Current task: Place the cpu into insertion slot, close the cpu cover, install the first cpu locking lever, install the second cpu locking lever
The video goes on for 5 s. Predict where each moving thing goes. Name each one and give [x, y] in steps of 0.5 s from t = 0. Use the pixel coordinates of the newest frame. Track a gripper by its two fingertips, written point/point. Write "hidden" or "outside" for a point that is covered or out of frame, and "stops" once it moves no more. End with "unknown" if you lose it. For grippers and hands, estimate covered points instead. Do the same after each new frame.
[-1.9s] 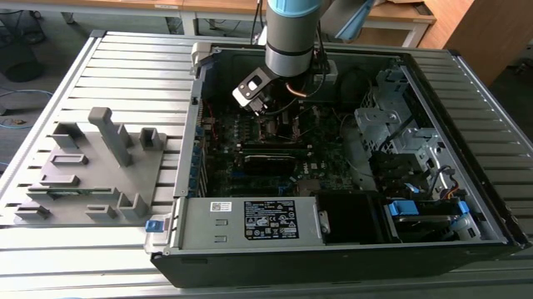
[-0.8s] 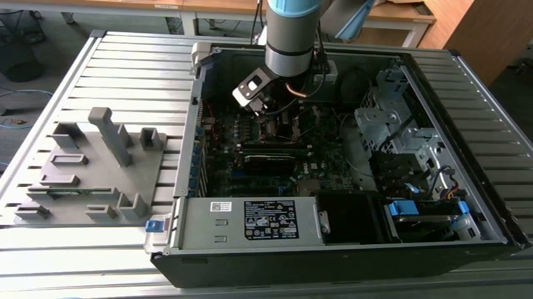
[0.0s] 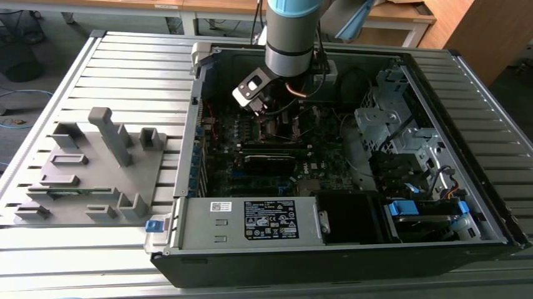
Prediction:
gripper: [283, 138]/[280, 121] [283, 136]/[281, 118] [283, 135]/[281, 117] [283, 135]/[281, 117] [282, 131]/[281, 122] [282, 127]/[282, 126] stops

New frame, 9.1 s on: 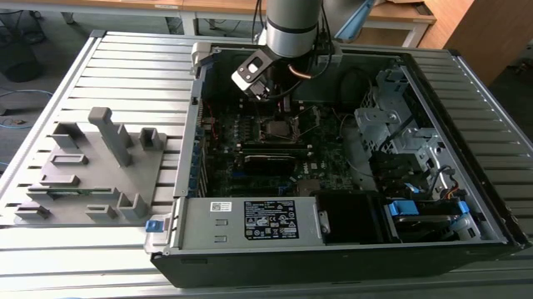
gripper: [282, 119]/[282, 119] [282, 119]/[282, 119] [282, 119]/[282, 119] [282, 118]/[282, 118] [282, 116]/[282, 116] [283, 113]/[283, 113] [283, 110]/[283, 109] [283, 108]/[283, 108] [284, 108]/[283, 108] [286, 108]/[286, 108] [289, 108]/[289, 108]

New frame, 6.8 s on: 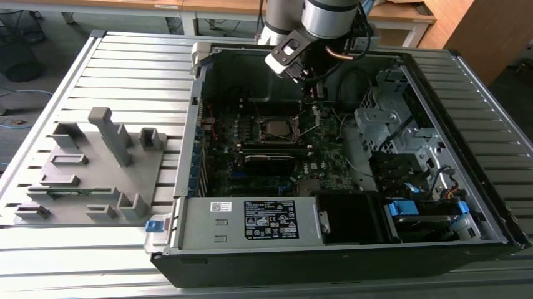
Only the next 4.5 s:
gripper: [307, 108]/[307, 108] [308, 108]/[308, 108] [311, 108]/[311, 108] [318, 108]/[318, 108] [324, 108]/[324, 107] [328, 108]/[328, 107] [329, 108]/[329, 108] [329, 110]/[329, 110] [328, 113]/[328, 112] [327, 115]/[327, 115]

